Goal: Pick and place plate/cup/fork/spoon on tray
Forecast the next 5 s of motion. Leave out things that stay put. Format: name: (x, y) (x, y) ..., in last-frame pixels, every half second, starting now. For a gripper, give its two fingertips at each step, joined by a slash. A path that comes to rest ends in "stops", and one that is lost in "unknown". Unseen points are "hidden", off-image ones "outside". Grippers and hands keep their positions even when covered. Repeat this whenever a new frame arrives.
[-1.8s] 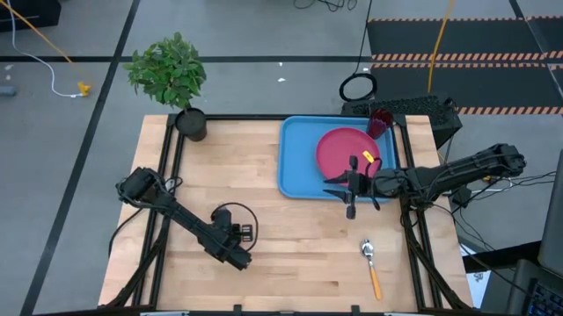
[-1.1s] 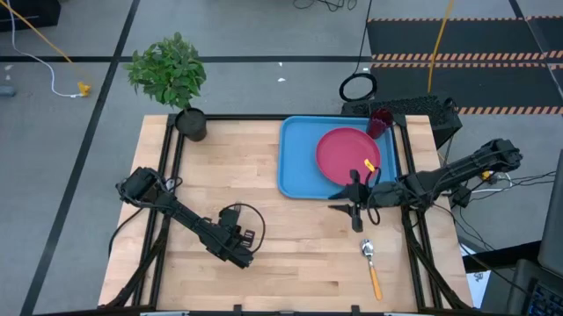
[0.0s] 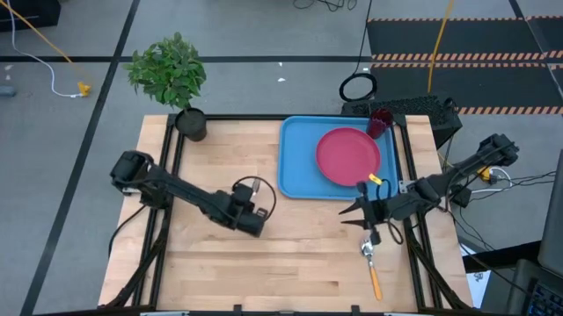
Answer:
fork with pink handle: (252, 205) (277, 186) (289, 166) (306, 152) (308, 150) (306, 151) (306, 152) (306, 154) stops
robot's left gripper: (248, 202)/(250, 203) (276, 188)/(278, 189) (287, 166)/(289, 167) (305, 152)/(307, 152) (306, 145)/(307, 145) (305, 146)/(306, 146) (307, 152)/(308, 152) stops
robot's right gripper: (341, 221)/(340, 214) (343, 219)/(342, 212) (344, 219)/(342, 211) (348, 215)/(346, 208) (355, 210)/(354, 203) stops

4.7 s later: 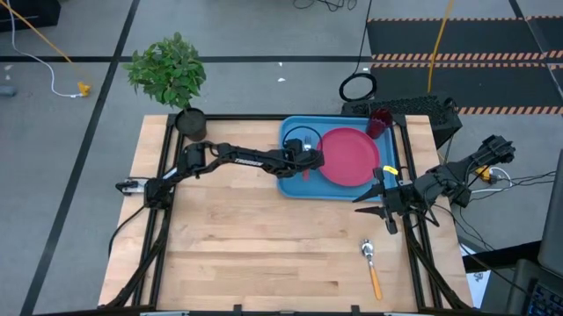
spoon with orange handle: (371, 269) (371, 269) (371, 269) (371, 269) (371, 269) (371, 269) (371, 269) (366, 261) (347, 242) (325, 220) (312, 200)
robot's left gripper: (304, 155)/(308, 155) (310, 151)/(313, 151) (291, 151)/(294, 154) (273, 158)/(277, 162) (261, 176)/(264, 180) (260, 192)/(263, 196) (260, 193)/(263, 197) (260, 193)/(263, 197) (261, 193)/(263, 197) (264, 191)/(267, 195) (265, 191)/(268, 196)
robot's right gripper: (355, 211)/(354, 203) (356, 211)/(354, 203) (352, 209)/(351, 202) (360, 242)/(362, 237) (370, 266)/(373, 262) (370, 265)/(374, 262) (366, 259)/(370, 257) (363, 249)/(364, 248) (342, 235)/(342, 234) (321, 217)/(321, 216) (306, 195)/(307, 195)

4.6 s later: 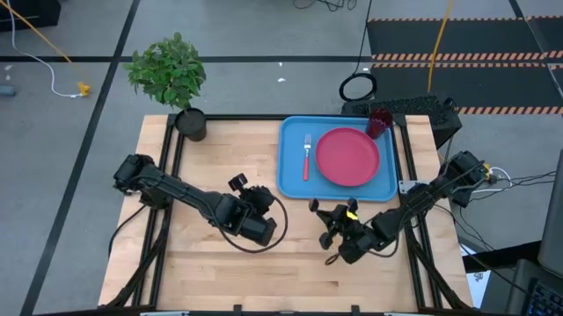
spoon with orange handle: (321, 216) (310, 196) (301, 179) (301, 174) (301, 172) (301, 175) (301, 178) (302, 181) (302, 185) (311, 180) (320, 176)
robot's left gripper: (265, 190)/(268, 194) (264, 189)/(268, 195) (274, 189)/(279, 199) (294, 187)/(300, 198) (294, 170)/(303, 182) (305, 176)/(307, 181) (302, 180)/(303, 182) (307, 190)/(307, 192) (307, 191)/(308, 193) (305, 185)/(307, 193) (303, 166)/(309, 177)
robot's right gripper: (318, 212)/(318, 212) (304, 191)/(305, 191) (297, 175)/(297, 175) (297, 171)/(297, 170) (297, 168)/(298, 168) (297, 170)/(297, 169) (297, 173)/(297, 173) (301, 193)/(303, 185) (301, 190)/(301, 189) (307, 183)/(307, 182) (318, 175)/(319, 175)

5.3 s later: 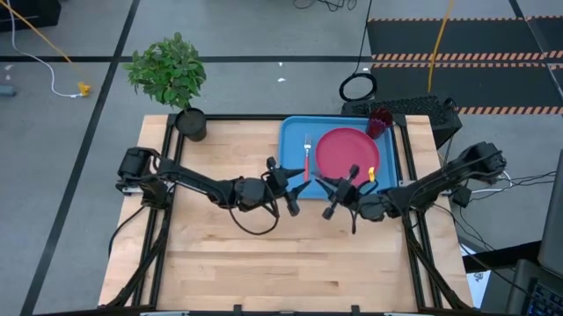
robot's left gripper: (306, 170)/(311, 180) (305, 167)/(312, 178) (317, 170)/(320, 177) (317, 169)/(320, 174) (315, 167)/(318, 172) (315, 166)/(318, 171) (315, 166)/(318, 171) (317, 164)/(320, 169) (318, 166)/(319, 168) (322, 169)/(322, 170) (322, 174)/(322, 174)
robot's right gripper: (317, 177)/(318, 176) (316, 175)/(316, 174) (317, 168)/(318, 167) (318, 166)/(319, 165) (318, 167)/(319, 166) (317, 169)/(318, 168) (317, 169)/(318, 168) (319, 167)/(320, 166) (319, 167)/(320, 166) (318, 169)/(322, 165) (318, 181)/(325, 173)

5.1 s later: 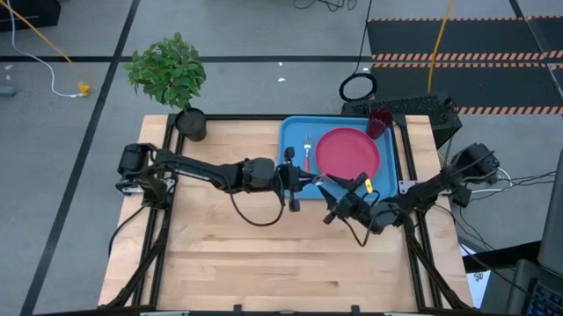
spoon with orange handle: (318, 179) (312, 204) (304, 219) (301, 224) (301, 227) (304, 223) (313, 208) (325, 187) (330, 178) (329, 180) (327, 182)
robot's left gripper: (321, 178)/(321, 178) (316, 201)/(316, 201) (308, 219)/(308, 219) (303, 227)/(303, 227) (302, 228)/(301, 228) (307, 218)/(304, 222) (314, 188)/(312, 197) (318, 172)/(318, 181) (322, 165)/(323, 176) (328, 168)/(330, 184) (329, 174)/(329, 186)
robot's right gripper: (319, 183)/(327, 174) (312, 210)/(314, 195) (312, 224)/(306, 209) (315, 240)/(306, 231) (312, 235)/(308, 231) (309, 231)/(307, 229) (313, 212)/(312, 209) (326, 188)/(325, 185) stops

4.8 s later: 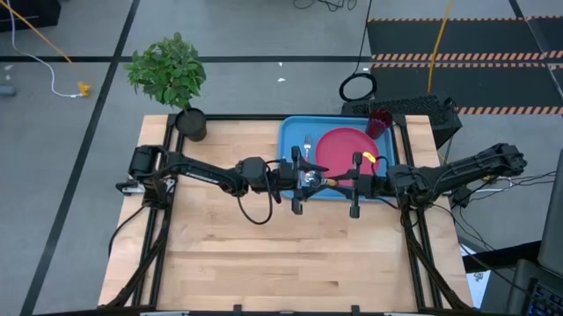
spoon with orange handle: (327, 182) (327, 182) (327, 181) (326, 183) (323, 184) (321, 184) (321, 181) (308, 155) (298, 142) (294, 140) (299, 143)
robot's left gripper: (329, 170)/(329, 186) (329, 179)/(329, 186) (329, 181)/(329, 185) (329, 179)/(329, 189) (329, 182)/(329, 188) (329, 185)/(328, 189) (328, 184)/(328, 188) (314, 154)/(316, 157) (297, 132)/(300, 133) (295, 139)/(298, 140) (299, 143)/(301, 144)
robot's right gripper: (325, 185)/(326, 181) (325, 185)/(326, 181) (325, 185)/(326, 181) (325, 188)/(325, 184) (322, 189)/(322, 185) (322, 189)/(322, 184) (328, 195)/(328, 182) (342, 199)/(341, 183) (341, 202)/(339, 188) (335, 201)/(333, 186) (324, 207)/(321, 193)

